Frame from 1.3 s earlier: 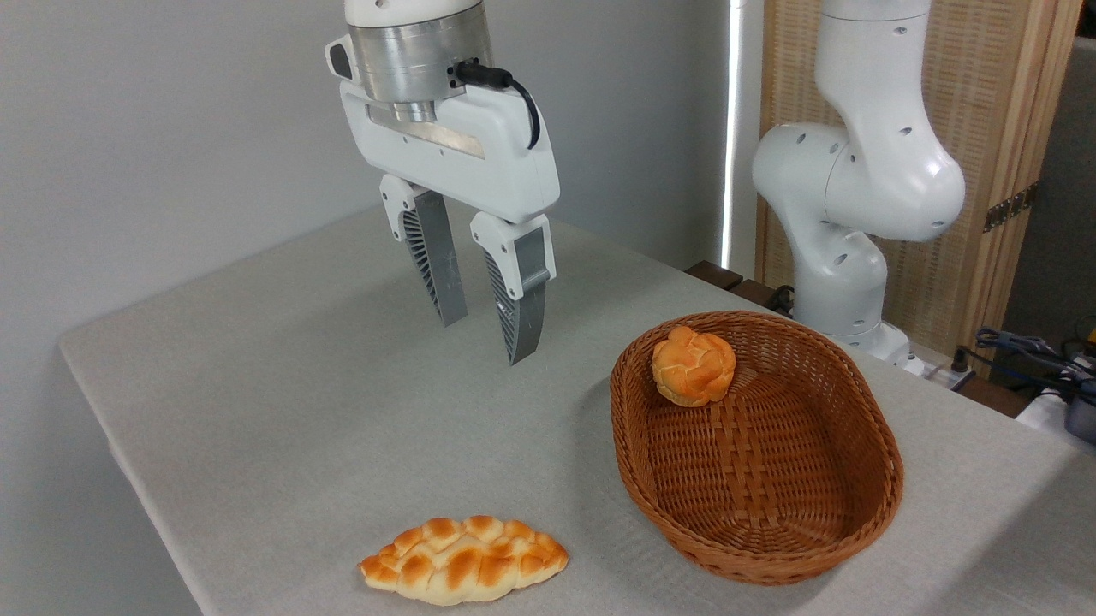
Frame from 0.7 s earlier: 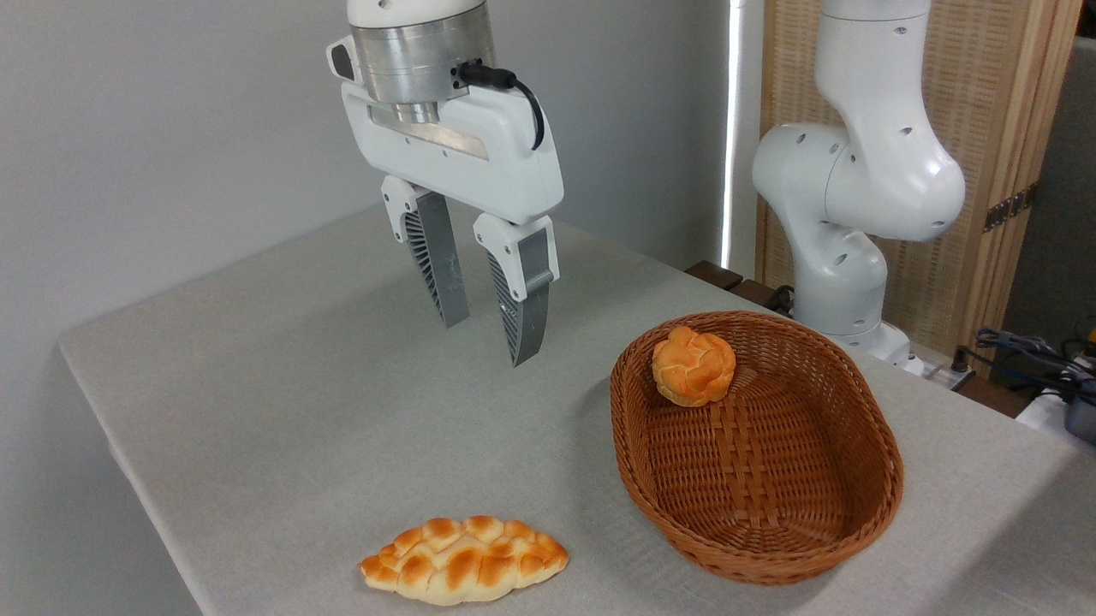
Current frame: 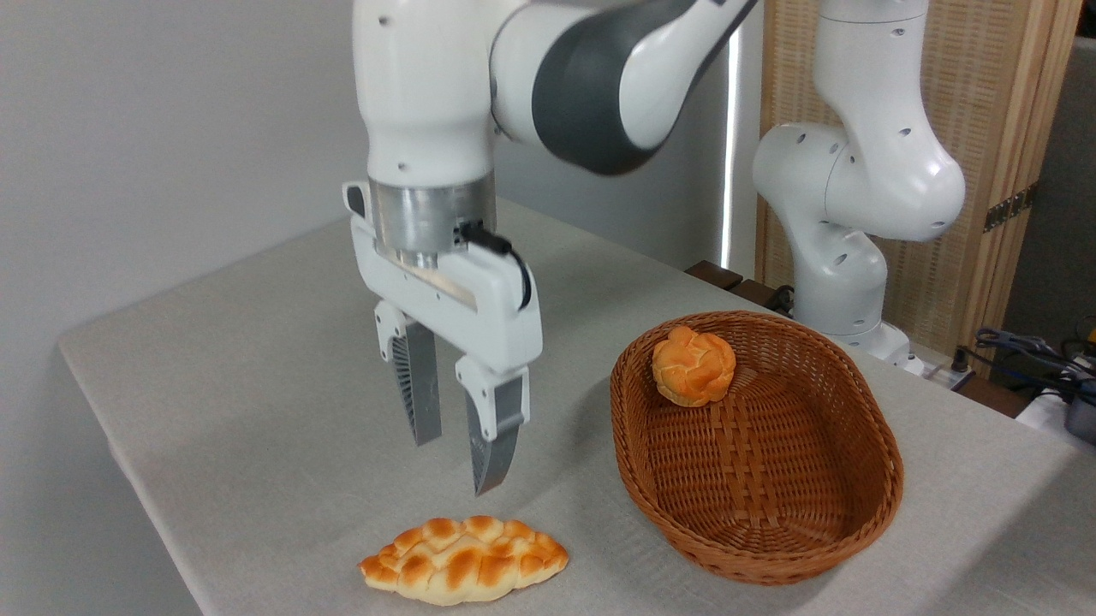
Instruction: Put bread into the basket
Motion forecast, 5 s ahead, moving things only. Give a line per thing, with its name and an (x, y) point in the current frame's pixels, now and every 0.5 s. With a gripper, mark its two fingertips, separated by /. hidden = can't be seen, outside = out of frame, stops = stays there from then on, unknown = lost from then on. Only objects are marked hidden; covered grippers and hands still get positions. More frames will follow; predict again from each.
long braided bread loaf: (462, 560) (462, 560) (463, 555) (466, 558) (476, 551) (540, 418) (686, 381) (722, 388) (733, 397) (740, 452) (738, 455)
white gripper with grey fingers: (428, 441)/(488, 489) (449, 495)/(472, 553) (466, 538)/(476, 590) (476, 565)/(483, 587) (483, 558)/(486, 570) (546, 420)/(553, 429) (691, 380)/(702, 388) (728, 386)/(742, 396) (738, 395)/(753, 407) (711, 361)/(771, 419) (673, 337)/(731, 397)

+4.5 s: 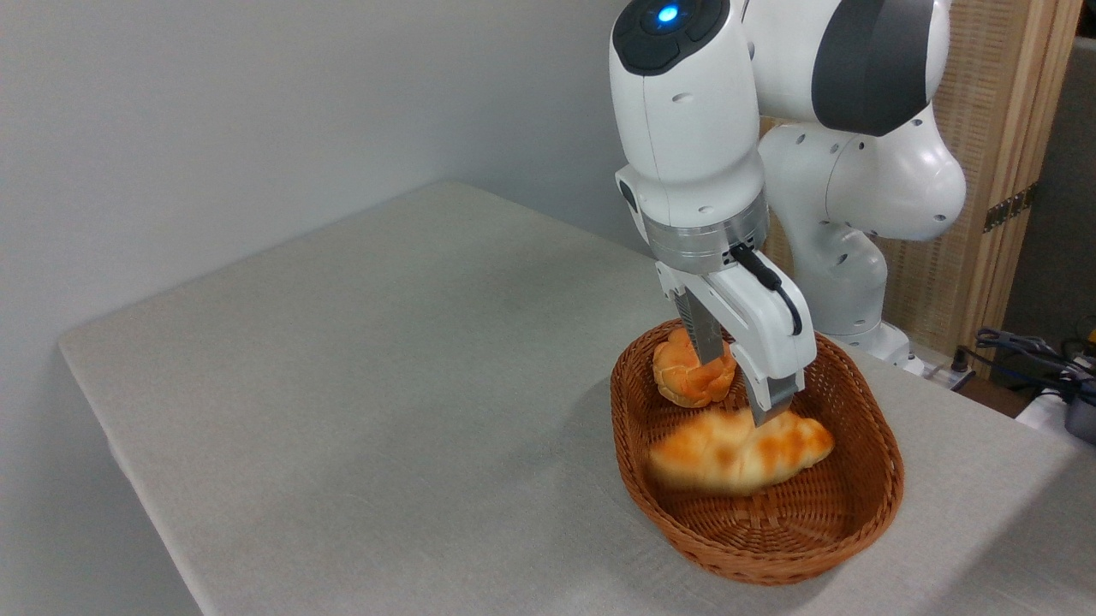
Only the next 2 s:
white gripper with grey fingers: (711, 361)/(771, 419) (673, 337)/(731, 397) (519, 296)/(587, 343) (451, 297)/(513, 342) (445, 302)/(504, 345)

